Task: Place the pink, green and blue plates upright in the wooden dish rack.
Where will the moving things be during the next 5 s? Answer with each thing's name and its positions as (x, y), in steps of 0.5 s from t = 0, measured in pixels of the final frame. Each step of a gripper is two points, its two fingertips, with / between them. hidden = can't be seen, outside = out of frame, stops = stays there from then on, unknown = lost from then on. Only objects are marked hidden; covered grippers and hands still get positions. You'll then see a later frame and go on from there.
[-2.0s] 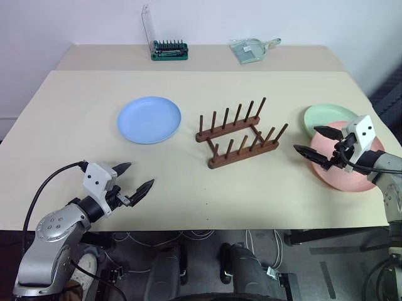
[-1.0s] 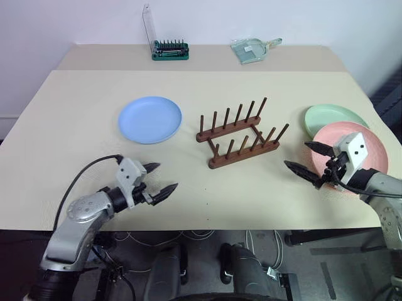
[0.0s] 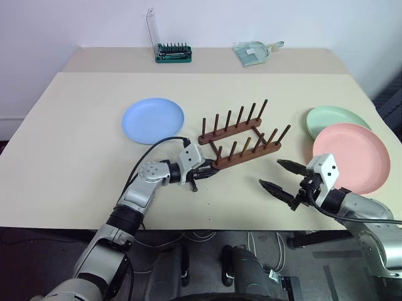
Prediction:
wooden dish rack: (242, 138) (240, 147) (240, 147) (240, 147) (237, 141) (234, 132) stops
pink plate: (349, 157) (349, 157) (349, 157) (349, 157) (349, 157) (349, 157) (349, 157) (349, 157) (349, 157) (348, 161) (314, 60)
left gripper: (215, 161)/(220, 170) (207, 165)/(210, 176) (202, 162)/(206, 180) (195, 186)/(197, 189) (203, 170)/(206, 173) (205, 157)/(207, 159) (202, 153)/(204, 155) (207, 176)/(209, 178) (218, 177)/(219, 181) (220, 178)/(221, 181) (217, 169)/(218, 171)
right gripper: (259, 180)/(276, 161) (268, 191)/(284, 171) (269, 193)/(285, 172) (266, 182)/(268, 180) (257, 168)/(259, 165) (249, 154)/(251, 151) (251, 155)/(252, 152) (303, 165)/(328, 147) (309, 174)/(328, 166) (322, 177)/(326, 174) (298, 92)/(313, 85)

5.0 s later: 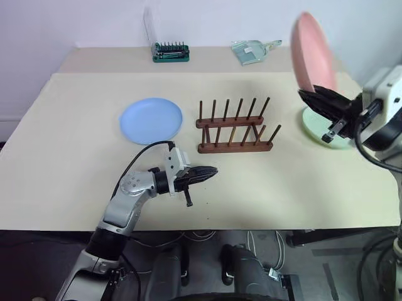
pink plate: (314, 60) (299, 69) (284, 79) (276, 93) (275, 106) (271, 105) stops
green plate: (335, 126) (336, 127) (336, 127) (337, 127) (337, 127) (339, 127) (341, 126) (394, 6) (282, 36) (245, 78) (242, 90)
left gripper: (217, 169)/(218, 171) (213, 167)/(214, 170) (209, 166)/(211, 168) (208, 165)/(209, 167) (208, 164)/(209, 166) (209, 164)/(210, 166) (210, 164)/(211, 167) stops
right gripper: (298, 92)/(313, 85) (293, 85)/(303, 81) (287, 78)/(293, 77) (300, 74)/(309, 73) (344, 58)/(364, 58) (337, 103)/(353, 100) (327, 133)/(333, 130) (362, 38)/(375, 34) (281, 51)/(299, 48) (247, 76)/(260, 76) (244, 77)/(253, 77)

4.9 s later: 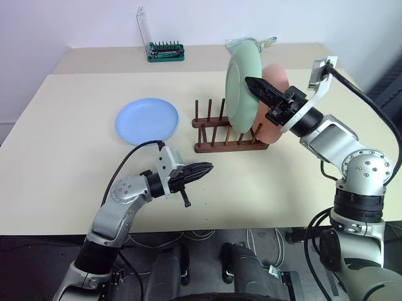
green plate: (243, 87) (240, 105) (242, 105) (245, 104) (246, 104) (246, 104) (246, 104) (246, 104) (245, 104) (240, 103) (239, 103)
blue plate: (150, 120) (150, 120) (150, 120) (150, 120) (150, 119) (150, 106) (158, 36) (181, 34) (176, 40) (178, 40) (185, 37)
left gripper: (212, 164)/(214, 166) (212, 164)/(214, 166) (209, 157)/(211, 160) (121, 128)/(141, 125) (118, 126)/(126, 123) (118, 103)/(121, 100) (102, 21)/(109, 19) (124, 15)/(130, 13) (98, 24)/(110, 17) (27, 43)/(63, 26) (117, 124)/(146, 135)
right gripper: (245, 78)/(254, 77) (241, 76)/(250, 75) (242, 68)/(262, 59) (224, 97)/(242, 62) (213, 135)/(224, 93) (209, 135)/(222, 95) (189, 117)/(200, 75) (178, 108)/(182, 74) (180, 96)/(178, 90) (174, 87)/(178, 81) (180, 59)/(197, 52)

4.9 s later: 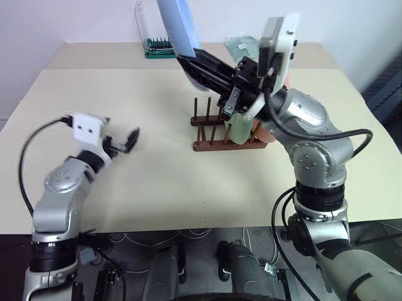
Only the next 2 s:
blue plate: (182, 28) (199, 70) (201, 82) (204, 94) (207, 104)
left gripper: (108, 119)/(139, 128) (153, 145)/(174, 163) (155, 144)/(177, 162) (158, 143)/(180, 162) (161, 142)/(182, 161)
right gripper: (177, 56)/(193, 48) (195, 70)/(210, 69) (196, 67)/(209, 66) (198, 64)/(208, 63) (201, 60)/(217, 61)

